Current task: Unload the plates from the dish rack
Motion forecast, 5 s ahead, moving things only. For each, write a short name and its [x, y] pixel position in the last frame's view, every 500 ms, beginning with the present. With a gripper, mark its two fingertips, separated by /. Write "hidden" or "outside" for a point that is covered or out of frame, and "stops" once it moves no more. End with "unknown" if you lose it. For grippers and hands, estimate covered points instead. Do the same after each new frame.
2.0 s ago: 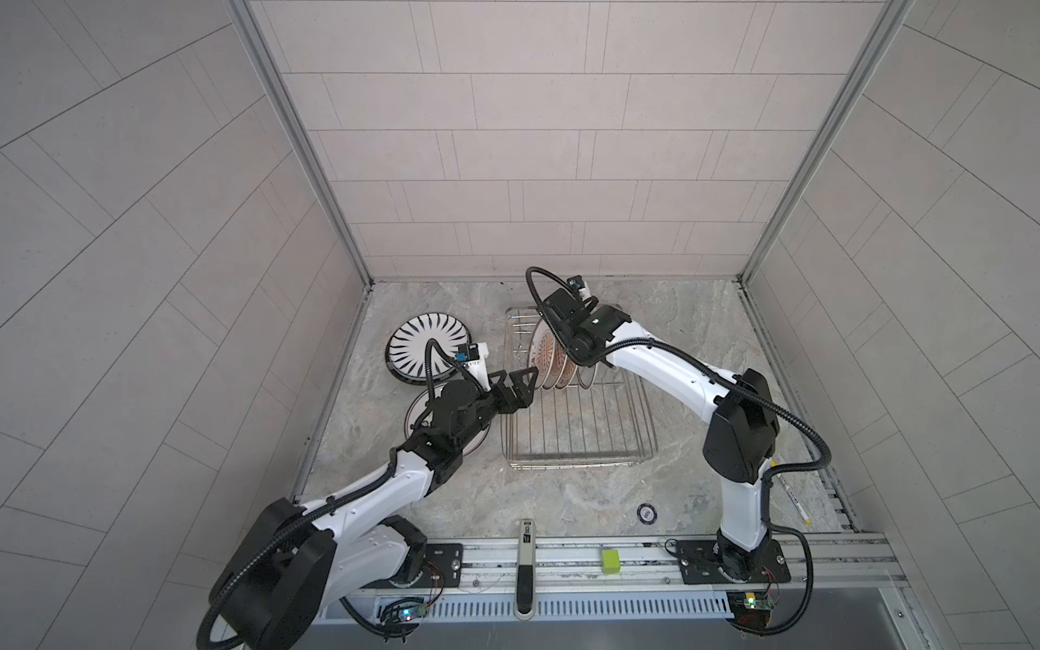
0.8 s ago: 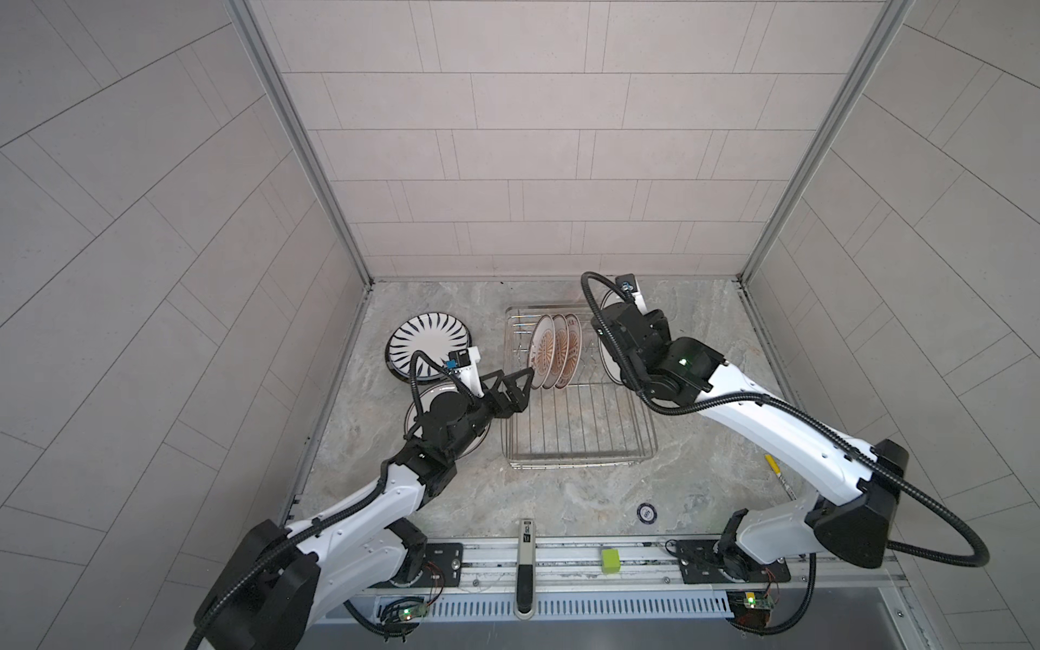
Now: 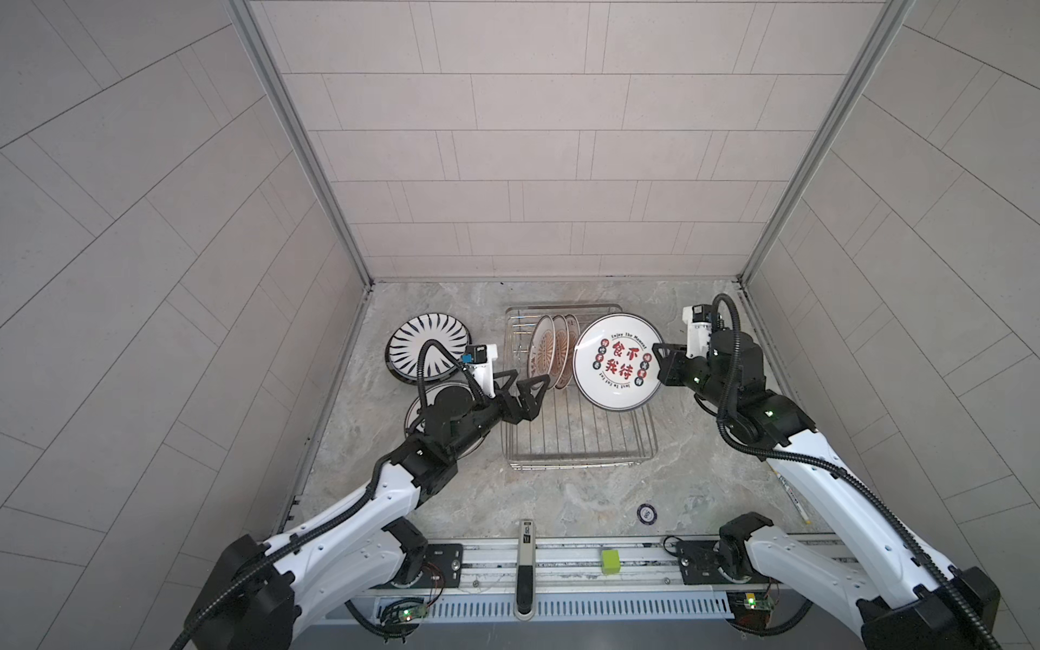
white plate with red characters: [621, 361] [603, 364] [595, 364] [589, 364] [586, 367] [563, 362] [513, 367] [457, 376] [443, 388] stops
left gripper: [549, 377]/[518, 372] [556, 379]/[541, 382] [554, 372]/[548, 377] [553, 368]/[546, 374] [550, 370]/[545, 375] [528, 368]/[525, 374] [481, 382]/[480, 389] [428, 401]/[429, 407] [414, 411]/[417, 418] stops
right gripper: [653, 346]/[655, 353] [640, 348]/[642, 354] [632, 349]/[634, 356] [627, 351]/[628, 357] [614, 351]/[623, 363] [595, 356]/[612, 381] [557, 372]/[575, 399] [514, 389]/[532, 417] [474, 401]/[495, 427] [455, 407]/[477, 432] [445, 413]/[469, 435]

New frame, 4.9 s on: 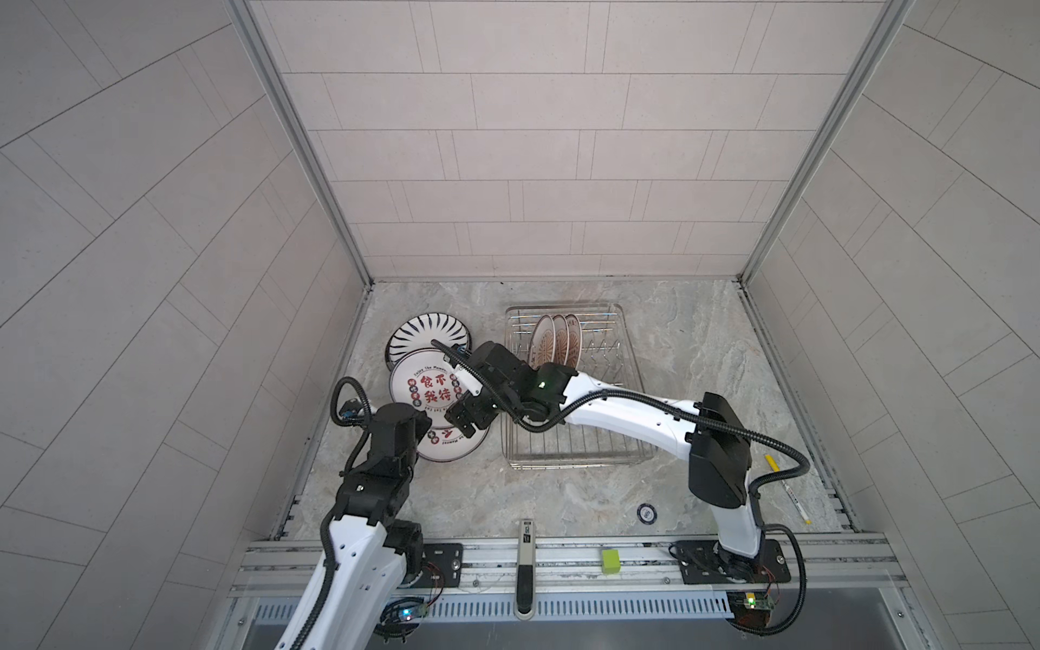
white plate with red characters: [436, 388] [444, 401] [445, 408] [445, 411] [445, 415] [445, 421] stops
left gripper: [413, 408]/[416, 414] [418, 409]/[419, 416] [419, 418]/[421, 424] [419, 425]/[421, 432] [420, 431]/[421, 437] [422, 431]/[422, 437] [417, 420]/[421, 434] [419, 405]/[428, 419] [467, 379]/[454, 391] [501, 359]/[479, 372] [517, 364]/[494, 375]
right gripper: [445, 413]/[470, 435] [445, 413]/[468, 434] [444, 411]/[466, 432] [445, 411]/[466, 432] [445, 411]/[466, 432] [445, 413]/[466, 432] [450, 403]/[470, 428] [470, 389]/[490, 415] [522, 346]/[532, 373] [544, 322]/[552, 349] [531, 330]/[549, 336]

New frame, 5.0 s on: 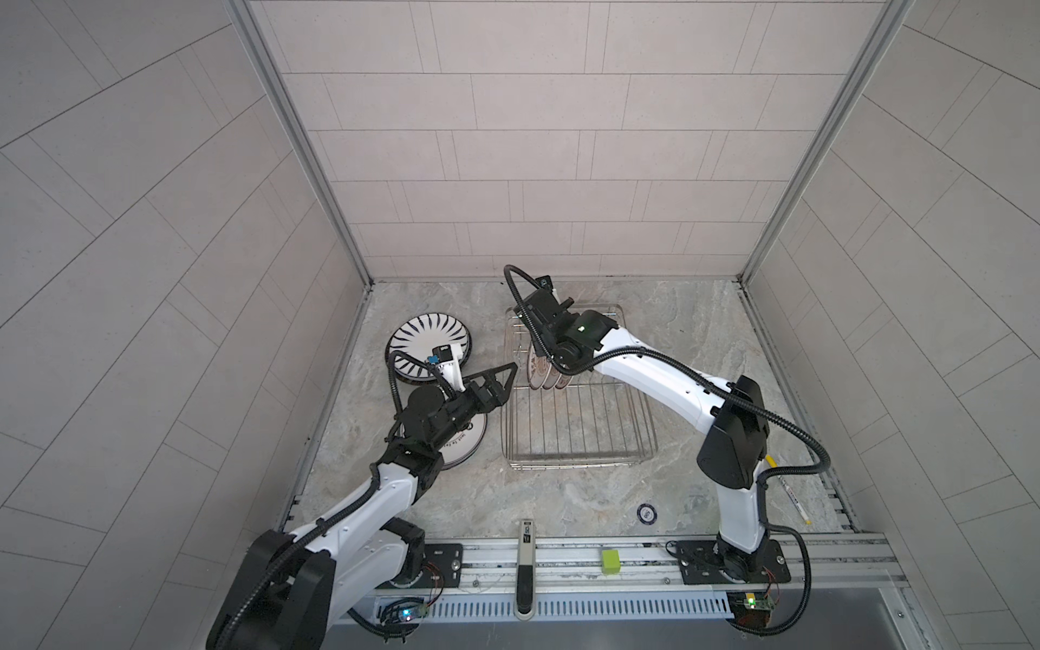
orange sunburst plate: [543, 351] [543, 351] [543, 351] [538, 343] [559, 347] [579, 351] [585, 357] [578, 361] [571, 359] [566, 357] [561, 358]
left gripper: [517, 364]/[494, 375] [517, 363]/[494, 375] [515, 362]/[492, 375] [514, 361]/[491, 375] [511, 364]/[487, 374] [515, 368]/[490, 373] [543, 369]/[520, 372] [546, 365]/[534, 370] [544, 360]/[540, 367] [539, 359]/[536, 365] [534, 360]/[531, 366]
right gripper: [531, 330]/[549, 336] [529, 329]/[543, 333] [531, 328]/[538, 330] [526, 323]/[533, 325] [563, 333]/[566, 338] [597, 339]/[599, 345] [608, 341]/[609, 348] [601, 344]/[602, 351] [594, 344]/[595, 350] [583, 344]/[591, 357] [568, 349]/[587, 375]

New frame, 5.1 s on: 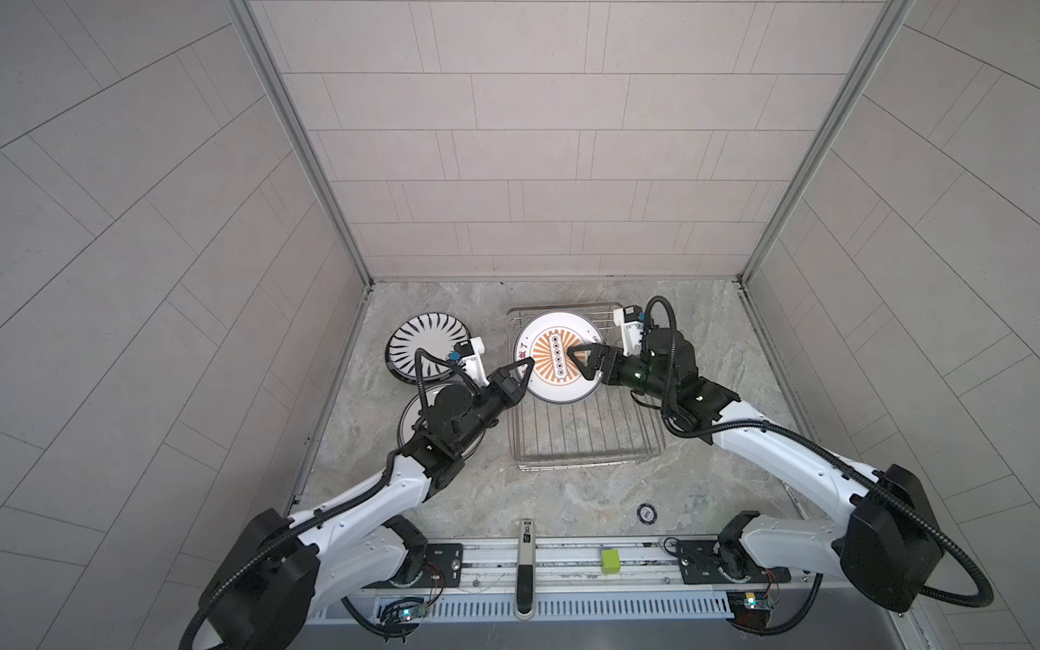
orange sunburst plate: [559, 357] [535, 354] [499, 362] [472, 372] [446, 383] [438, 399] [441, 413] [442, 420] stops
left gripper: [533, 359]/[530, 366] [509, 361]/[505, 367] [473, 372]/[473, 379] [449, 385]/[450, 392] [425, 398]/[427, 404] [418, 413]/[419, 420] [420, 426]/[422, 433] [421, 429]/[422, 438] [421, 427]/[423, 438] [416, 421]/[431, 429] [416, 421]/[431, 429]
right gripper: [567, 349]/[587, 375] [579, 352]/[597, 388] [561, 372]/[581, 409] [528, 384]/[548, 416] [496, 396]/[515, 423] [476, 403]/[498, 427] stops

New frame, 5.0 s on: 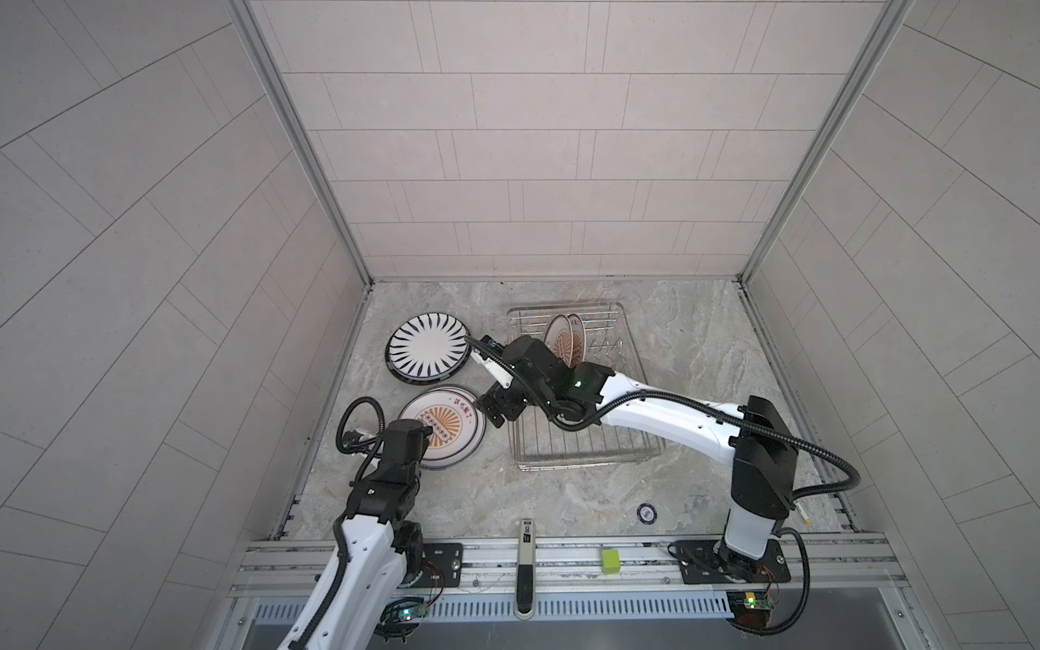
left gripper: [416, 421]/[431, 429] [414, 419]/[429, 427] [454, 402]/[453, 407] [494, 385]/[478, 387] [531, 369]/[500, 369] [530, 368]/[499, 369] [529, 368]/[498, 369] stops
right gripper: [474, 403]/[497, 427] [476, 400]/[497, 426] [503, 375]/[521, 402] [530, 350]/[545, 378] [556, 327]/[567, 355] [552, 329]/[565, 347] [548, 331]/[563, 340] [549, 329]/[557, 331] [546, 328]/[552, 330] [540, 324]/[547, 326] [563, 331]/[567, 335]

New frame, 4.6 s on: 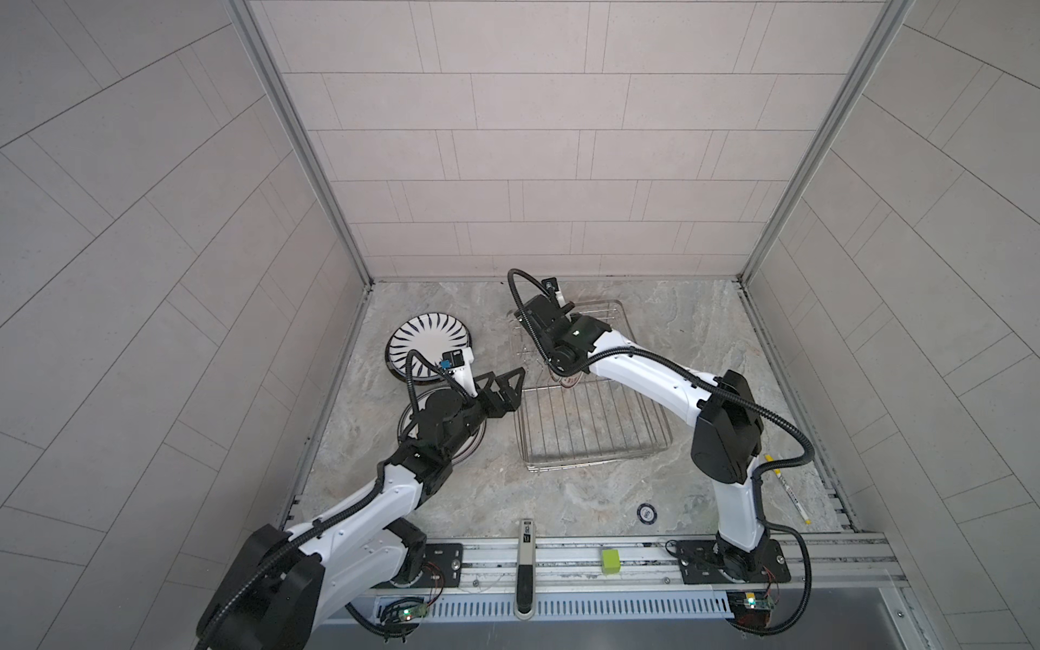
orange sunburst plate: [552, 341] [565, 343] [578, 346] [576, 351] [569, 357] [563, 363] [557, 361] [552, 361] [551, 359] [523, 361] [496, 362]
left gripper: [523, 369]/[492, 372] [521, 370]/[492, 371] [519, 370]/[491, 371] [523, 370]/[500, 372] [528, 370]/[513, 373] [534, 369]/[526, 375] [528, 369]/[525, 375] [523, 367]/[520, 374] [520, 366]/[517, 372] [493, 371]/[492, 378] [466, 377]/[466, 383]
right gripper: [540, 323]/[546, 325] [566, 332]/[570, 336] [593, 341]/[595, 347] [595, 343]/[597, 350] [591, 344]/[593, 350] [587, 344]/[589, 351] [582, 341]/[583, 348] [575, 341]/[580, 351] [564, 348]/[582, 377] [556, 357]/[576, 388] [548, 366]/[570, 400]

